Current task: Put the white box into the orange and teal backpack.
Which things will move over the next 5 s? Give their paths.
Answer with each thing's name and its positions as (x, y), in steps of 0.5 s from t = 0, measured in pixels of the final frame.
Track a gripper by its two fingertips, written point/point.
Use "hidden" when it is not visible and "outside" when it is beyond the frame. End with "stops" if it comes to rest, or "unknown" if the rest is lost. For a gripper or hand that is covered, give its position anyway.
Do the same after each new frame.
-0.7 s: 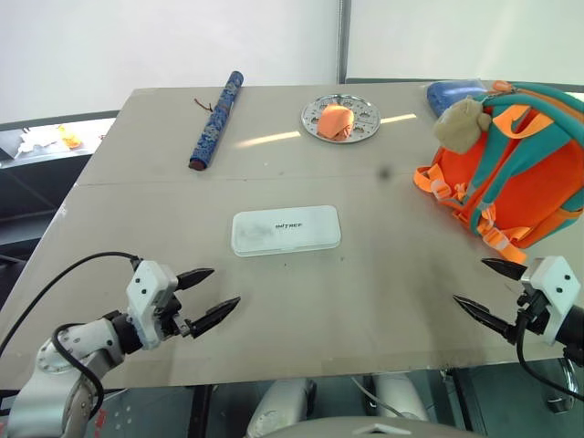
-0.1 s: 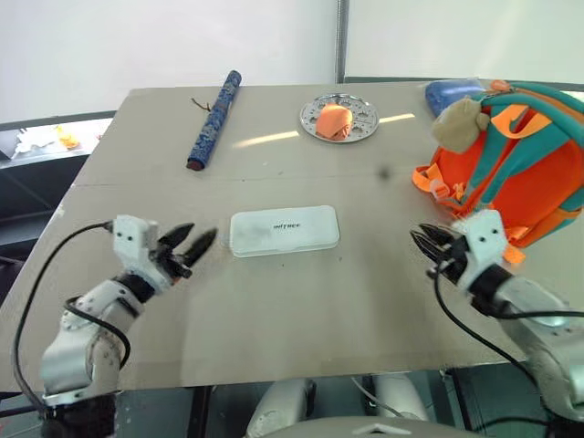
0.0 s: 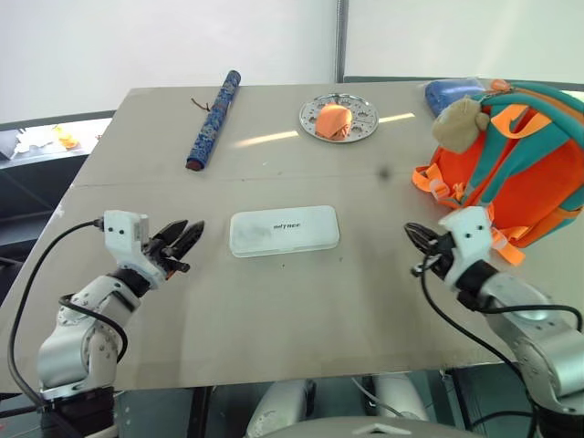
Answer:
white plastic box: (285, 230) (301, 240) (318, 250) (329, 258) (329, 258) (318, 257) (313, 250) (320, 229) (309, 191) (285, 142) hidden
orange and teal backpack: (511, 164) (511, 164) (511, 164) (511, 164) (511, 164) (511, 164) (511, 164) (510, 163) (491, 172) (461, 187) (459, 193)
beige plush keychain: (458, 124) (458, 124) (458, 124) (458, 124) (458, 124) (458, 124) (458, 124) (454, 119) (430, 141) (393, 181) (399, 196)
left gripper: (188, 220)/(204, 221) (224, 233)/(235, 235) (259, 246)/(265, 249) (262, 249)/(260, 253) (279, 257)/(272, 260) (302, 262)/(293, 265) (301, 256)/(293, 260) (309, 238)/(301, 242) (301, 203)/(294, 209) (280, 159)/(275, 167) (327, 162)/(323, 169)
right gripper: (404, 226)/(409, 223) (391, 236)/(395, 232) (377, 245)/(381, 242) (384, 254)/(387, 249) (382, 248)/(385, 244) (367, 239)/(370, 236) (406, 244)/(435, 223) (445, 179)/(462, 169) (444, 172)/(451, 170) (419, 214)/(427, 215) (434, 218)/(440, 219)

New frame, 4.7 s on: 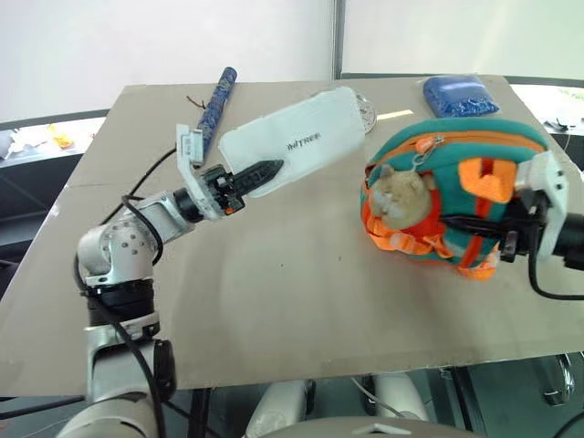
orange and teal backpack: (455, 193) (461, 192) (466, 191) (466, 195) (457, 192) (449, 189) (436, 182) (425, 180) (431, 161) (441, 160) (461, 163)
beige plush keychain: (401, 198) (398, 195) (396, 193) (396, 196) (393, 192) (391, 188) (350, 154) (326, 222) (322, 205) (335, 228) (353, 206)
left gripper: (284, 162)/(278, 169) (356, 163)/(352, 170) (427, 164)/(426, 171) (449, 180)/(447, 184) (424, 193)/(419, 188) (398, 206)/(391, 193) (357, 169)/(349, 166) (329, 232)/(324, 231) (324, 217)/(319, 217) (336, 237)/(330, 235) (349, 219)/(341, 213)
right gripper: (439, 219)/(445, 221) (431, 217)/(437, 218) (422, 215)/(429, 215) (420, 217)/(426, 216) (419, 211)/(425, 210) (417, 205)/(424, 203) (426, 185)/(431, 183) (452, 179)/(457, 176) (465, 138)/(470, 134) (473, 131)/(478, 126) (481, 176)/(494, 167)

